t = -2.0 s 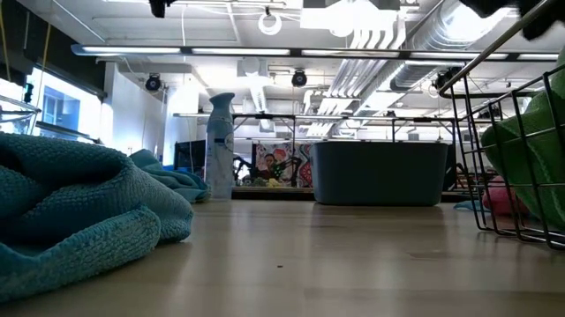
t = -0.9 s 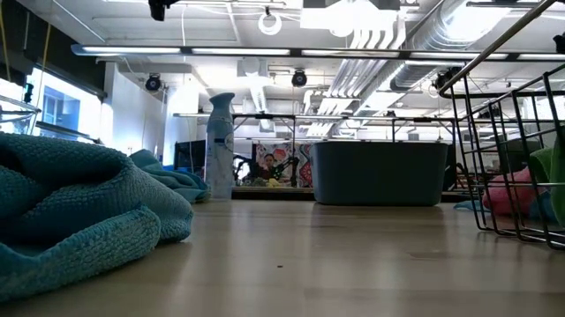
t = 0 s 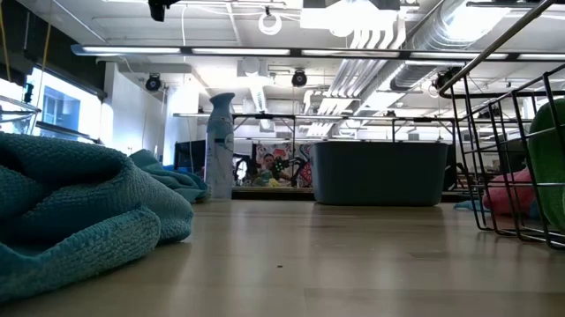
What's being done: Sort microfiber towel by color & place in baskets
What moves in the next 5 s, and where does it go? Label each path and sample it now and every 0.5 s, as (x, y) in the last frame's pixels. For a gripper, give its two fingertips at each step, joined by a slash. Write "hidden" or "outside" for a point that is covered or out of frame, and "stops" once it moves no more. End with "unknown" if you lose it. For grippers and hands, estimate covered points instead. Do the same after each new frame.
blue microfiber towel: (81, 211) (81, 211) (81, 211) (81, 211) (81, 211) (81, 211) (81, 214) (81, 219) (79, 222) (94, 155) (129, 38)
robot's left gripper: outside outside outside outside outside (141, 29)/outside (118, 96)/(53, 48) (95, 171)/(26, 156) (77, 235)/(14, 245) (65, 182)/(63, 182) outside
robot's right gripper: outside (360, 8)/(360, 8) outside outside outside outside (332, 5)/(332, 5) stops

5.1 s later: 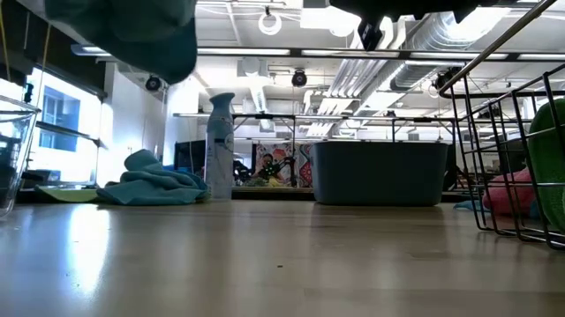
blue microfiber towel: (132, 28) (19, 37) hidden (4, 40) hidden hidden hidden hidden hidden hidden hidden

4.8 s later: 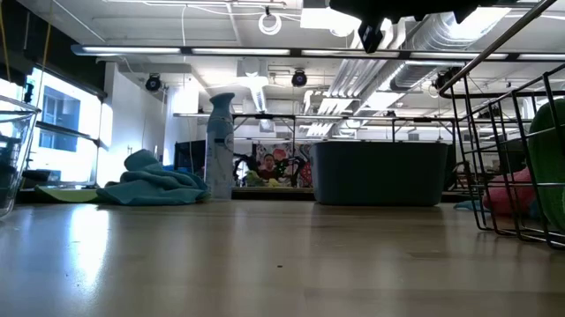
blue microfiber towel: (154, 183) (154, 183) (154, 183) (154, 183) (154, 183) (154, 183) (154, 183) (157, 176) (162, 160) (168, 143) (173, 116)
robot's left gripper: outside outside outside outside (179, 70)/(188, 56) (158, 134)/(160, 137) (163, 165)/(162, 171) (164, 170)/(162, 177) (150, 186)/(148, 189) (156, 159)/(156, 159) (175, 67)/(175, 67)
robot's right gripper: (333, 5)/(333, 5) (333, 2)/(333, 2) (332, 1)/(332, 1) outside outside (331, 4)/(331, 4) stops

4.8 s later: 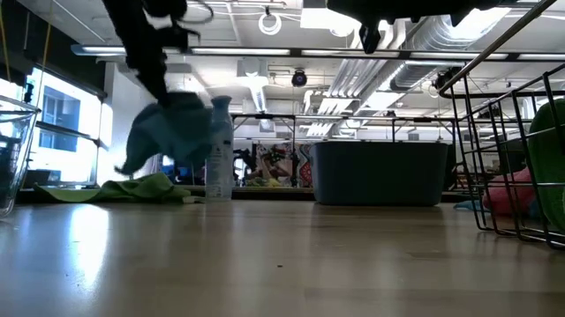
blue microfiber towel: (171, 133) (176, 90) (180, 48) (172, 25) (139, 6) hidden hidden hidden hidden (16, 51) hidden
robot's left gripper: (169, 104)/(169, 104) (178, 34)/(178, 34) outside outside outside outside outside outside outside outside outside
robot's right gripper: (330, 5)/(330, 5) (330, 5)/(330, 5) (330, 5)/(330, 5) (330, 6)/(330, 6) (336, 21)/(336, 21) (337, 10)/(337, 10) (333, 19)/(333, 19) (333, 20)/(333, 20) stops

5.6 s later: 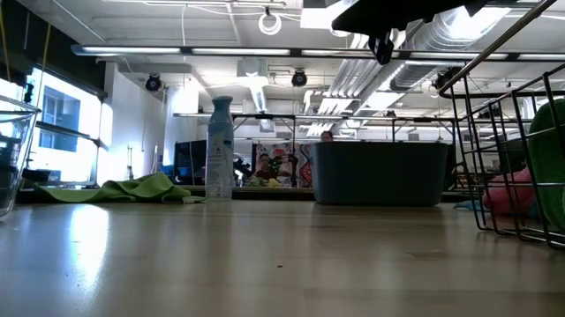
robot's left gripper: outside outside outside outside outside outside outside outside (205, 4)/outside stops
robot's right gripper: (334, 25)/(334, 25) (334, 25)/(334, 25) (334, 25)/(334, 25) (334, 25)/(334, 25) (334, 25)/(334, 25) (335, 27)/(335, 27) (337, 27)/(337, 27) outside (326, 3)/(326, 3) (327, 18)/(329, 28) (367, 41)/(373, 68)

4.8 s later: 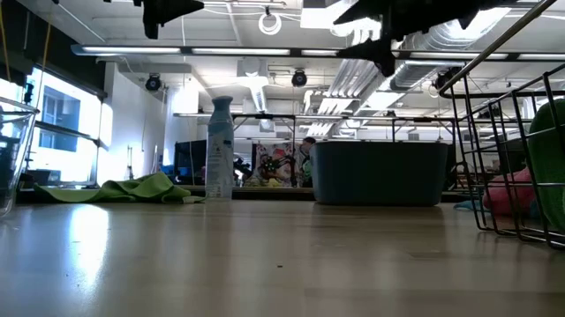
pink microfiber towel: (514, 194) (514, 194) (514, 194) (514, 194) (514, 195) (514, 194) (485, 156) (416, 104) (366, 66) (357, 62) (362, 90)
robot's right gripper: (335, 24)/(338, 53) (418, 72)/(436, 87) (516, 133)/(543, 134) (523, 166)/(553, 164) (533, 181)/(562, 173) (557, 186)/outside (515, 122)/(515, 122) (419, 36)/(419, 36) outside (362, 2)/(362, 2) (365, 33)/(365, 33)

